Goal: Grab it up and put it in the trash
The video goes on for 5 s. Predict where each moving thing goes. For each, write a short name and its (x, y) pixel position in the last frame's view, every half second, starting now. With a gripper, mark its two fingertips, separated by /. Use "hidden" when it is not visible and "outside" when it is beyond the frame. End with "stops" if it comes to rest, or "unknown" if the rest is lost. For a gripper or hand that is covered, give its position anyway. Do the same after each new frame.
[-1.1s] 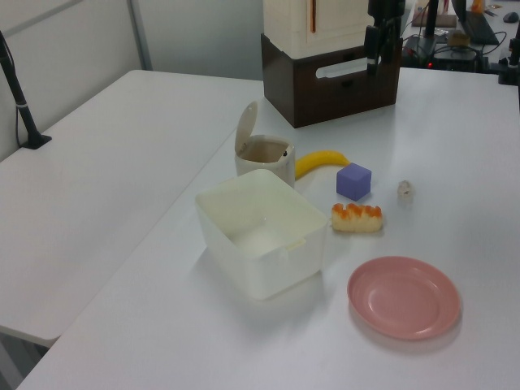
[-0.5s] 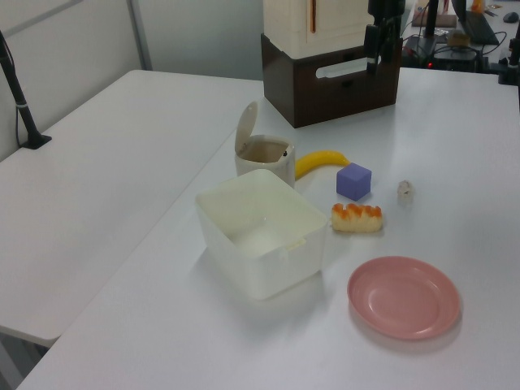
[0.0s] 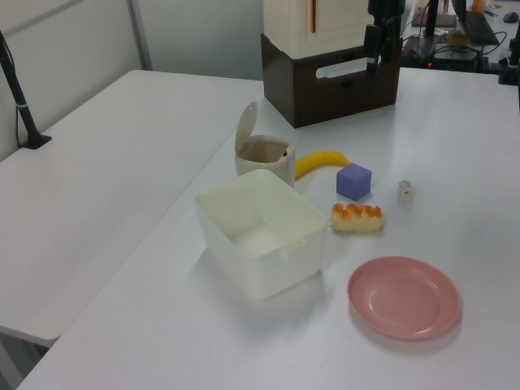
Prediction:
crumpled white paper ball: (405, 191) (405, 191) (405, 191) (405, 191) (405, 191) (405, 191) (405, 191) (403, 189) (375, 161) (318, 123) (290, 120)
gripper: (386, 62)/(371, 73) (385, 62)/(370, 73) (378, 68)/(364, 79) (376, 93)/(365, 106) (390, 125)/(383, 141) (399, 157)/(395, 176) (404, 174)/(402, 193) (405, 187)/(406, 194) (377, 164)/(377, 167) (318, 112)/(317, 115) (292, 120)/(282, 127)

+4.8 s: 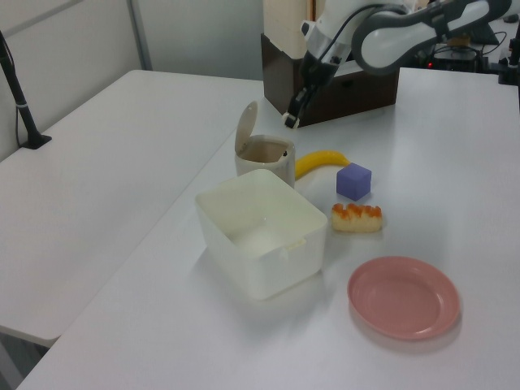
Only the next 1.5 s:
gripper: (293, 120)/(288, 125) (294, 108)/(276, 118) (343, 95)/(328, 110) (366, 77)/(352, 92)

